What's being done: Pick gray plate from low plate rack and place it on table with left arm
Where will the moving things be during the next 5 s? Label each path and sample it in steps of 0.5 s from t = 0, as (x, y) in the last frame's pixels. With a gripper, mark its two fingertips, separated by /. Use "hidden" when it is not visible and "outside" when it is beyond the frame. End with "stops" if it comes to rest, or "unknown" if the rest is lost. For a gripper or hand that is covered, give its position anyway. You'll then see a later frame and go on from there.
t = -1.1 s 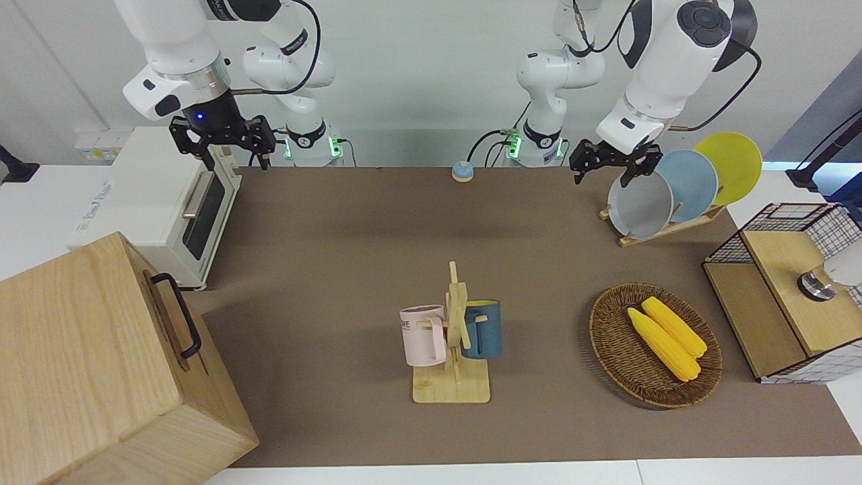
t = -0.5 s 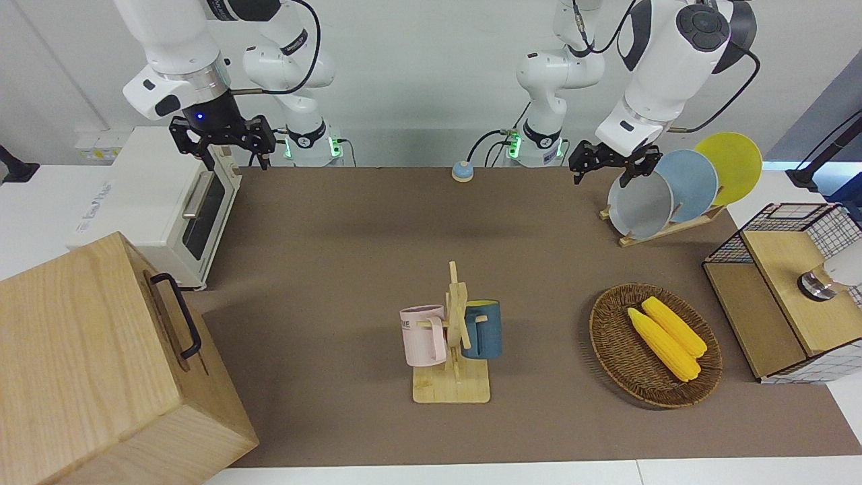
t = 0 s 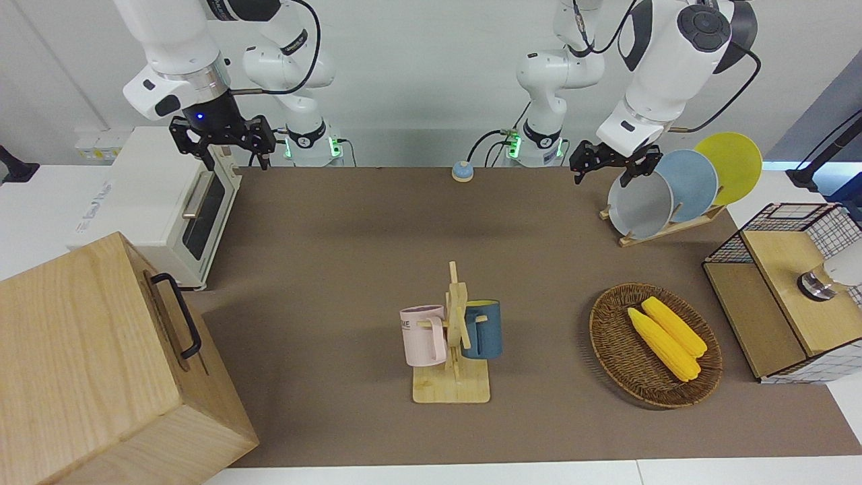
gray plate: (640, 203) (640, 203) (640, 203) (640, 203) (640, 203) (640, 203) (640, 203) (641, 202) (638, 195) (625, 186) (611, 177)
robot's left gripper: (579, 181)/(622, 183) (599, 181)/(642, 180) (652, 171)/(695, 170) (660, 167)/(702, 164) (656, 176)/(696, 172) (647, 190)/(685, 186) (644, 198)/(678, 194) (653, 197)/(658, 197) (649, 191)/(652, 191) (657, 172)/(660, 171) (643, 161)/(645, 160)

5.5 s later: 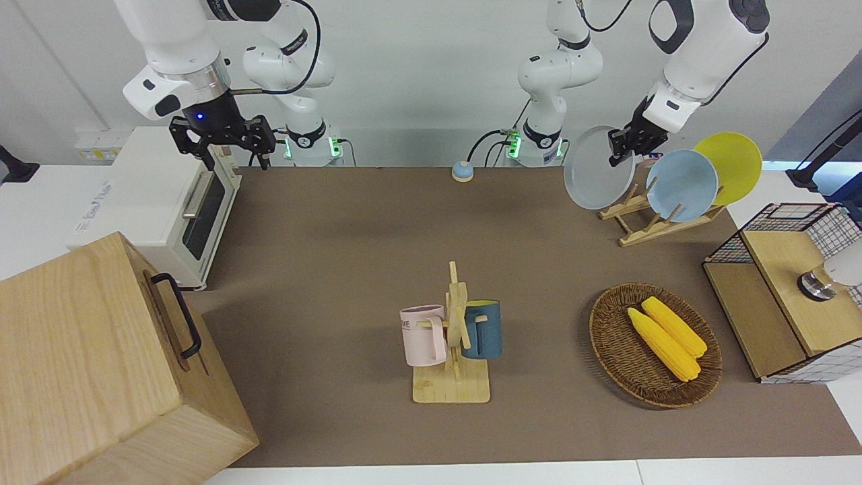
gray plate: (598, 168) (574, 177) (552, 193) (538, 206) (532, 217) (527, 221) (528, 223) (529, 230) stops
robot's left gripper: (615, 163)/(618, 163) (588, 172)/(590, 172) (567, 193)/(569, 193) (553, 209)/(555, 209) (545, 220)/(547, 220) (536, 219)/(546, 223) (533, 216)/(555, 224) (545, 220)/(571, 227) (560, 211)/(592, 214) (584, 180)/(622, 182) (607, 165)/(648, 165)

